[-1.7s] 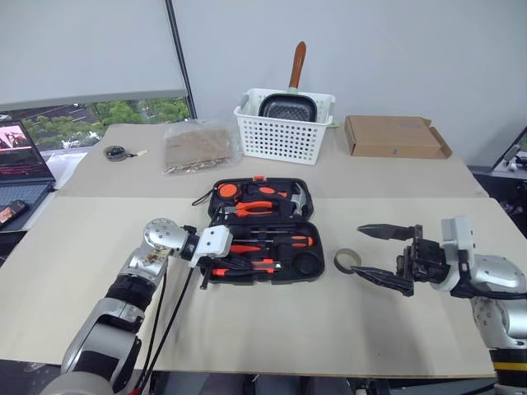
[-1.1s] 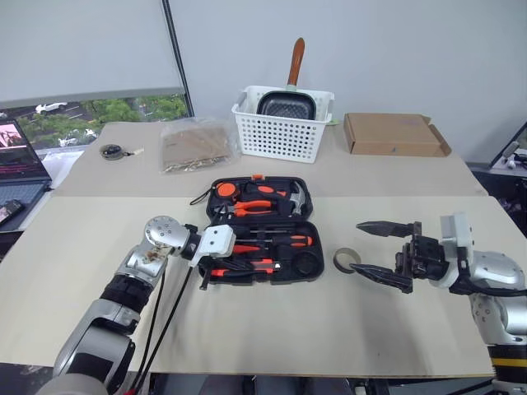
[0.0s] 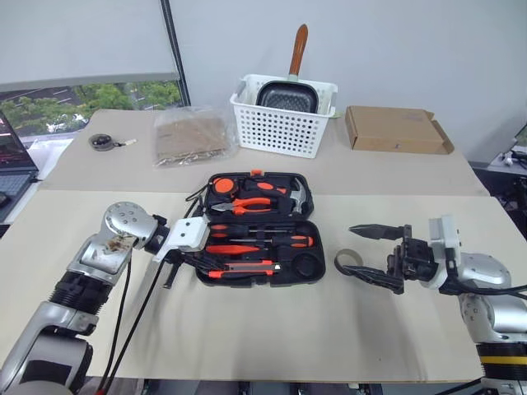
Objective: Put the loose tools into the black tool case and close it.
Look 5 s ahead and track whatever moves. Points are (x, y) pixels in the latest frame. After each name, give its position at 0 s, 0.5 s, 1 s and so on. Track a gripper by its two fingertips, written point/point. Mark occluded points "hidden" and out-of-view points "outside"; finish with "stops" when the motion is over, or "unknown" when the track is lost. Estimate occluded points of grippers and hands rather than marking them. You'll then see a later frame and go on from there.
left gripper: (226, 269)/(228, 266) (236, 270)/(237, 267) (242, 271)/(242, 268) (230, 268)/(231, 265) (219, 266)/(220, 263) (215, 264)/(216, 262) (219, 264)/(220, 261) (199, 260)/(199, 257) (198, 271)/(199, 268) (191, 271)/(192, 267) (199, 264)/(200, 261)

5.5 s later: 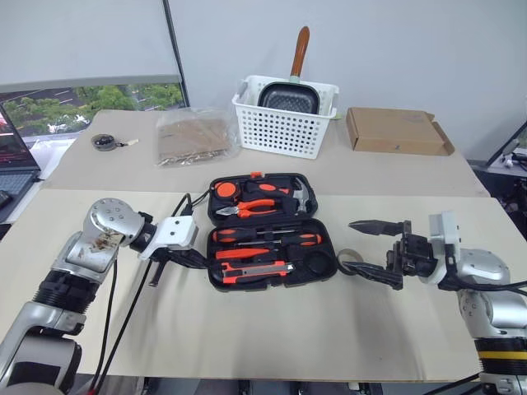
left gripper: (211, 267)/(212, 264) (215, 271)/(216, 267) (226, 264)/(227, 261) (242, 271)/(242, 268) (249, 275)/(250, 269) (247, 271)/(247, 251) (246, 267)/(245, 234) (241, 278)/(239, 235) (236, 281)/(234, 238) (231, 284)/(230, 241) (231, 284)/(230, 241)
right gripper: (342, 263)/(348, 225) (342, 264)/(348, 226) (342, 266)/(349, 229) (340, 269)/(349, 232) (343, 272)/(350, 234) (350, 276)/(357, 239) (356, 281)/(363, 245) (351, 282)/(355, 251) (346, 278)/(348, 256) (340, 275)/(340, 260) (345, 279)/(346, 263)

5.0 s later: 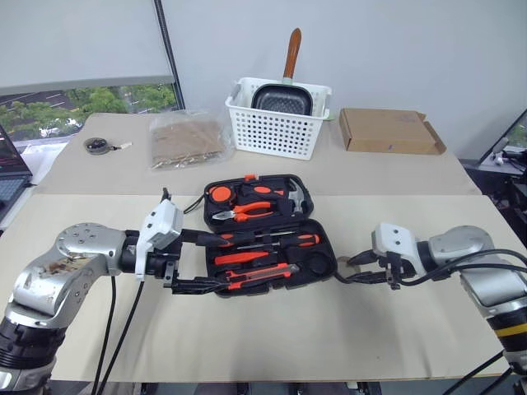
black tool case: (267, 235) (266, 235) (264, 235) (266, 235) (264, 235) (261, 235) (259, 235) (259, 235) (261, 230) (271, 210) (271, 208)
orange utility knife: (261, 276) (260, 276) (259, 276) (260, 276) (259, 276) (256, 275) (254, 276) (254, 276) (255, 270) (262, 258) (255, 252)
roll of black tape: (347, 270) (348, 267) (346, 245) (320, 262) (316, 263) (313, 262) (310, 263) (310, 262) (314, 257) (318, 253) (312, 253)
left gripper: (231, 284)/(230, 241) (231, 285)/(230, 242) (232, 289)/(232, 246) (230, 289)/(231, 246) (224, 275)/(221, 238) (204, 213)/(190, 204) (200, 207)/(198, 202) (216, 211)/(210, 207) (206, 209)/(203, 204) (219, 188)/(214, 183) (215, 186)/(213, 181)
right gripper: (345, 279)/(346, 263) (344, 277)/(346, 272) (342, 256)/(344, 251) (317, 278)/(318, 265) (313, 270)/(314, 236) (303, 194)/(319, 187) (294, 197)/(300, 191) (293, 197)/(299, 192) (298, 193)/(303, 189) (319, 186)/(322, 181) (328, 192)/(331, 187)

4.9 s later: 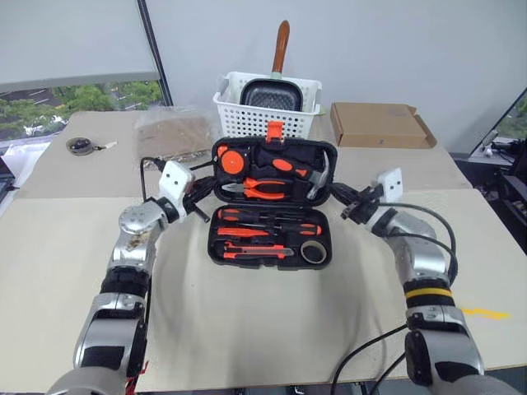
black tool case: (273, 204) (265, 221) (266, 234) (268, 223) (269, 207) (270, 207) (270, 207) (271, 207) (269, 207) stops
left gripper: (217, 183)/(215, 178) (207, 200)/(204, 195) (195, 223)/(175, 211) (206, 181)/(181, 166) (268, 180)/(248, 156) (281, 198)/(268, 182) (281, 191)/(278, 188) (281, 190)/(278, 187) (279, 191)/(276, 187) (280, 192)/(277, 189) (281, 195)/(278, 192)
right gripper: (329, 188)/(331, 184) (325, 207)/(329, 202) (336, 271)/(340, 253) (305, 265)/(314, 249) (303, 221)/(317, 209) (302, 223)/(315, 213) (293, 224)/(297, 221) (290, 238)/(294, 235) (287, 234)/(291, 231) stops

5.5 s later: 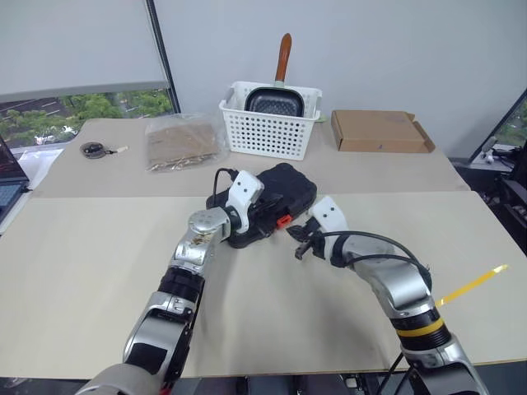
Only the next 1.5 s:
right gripper: (287, 230)/(290, 226) (281, 224)/(284, 221) (281, 219)/(284, 216) (284, 216)/(287, 212)

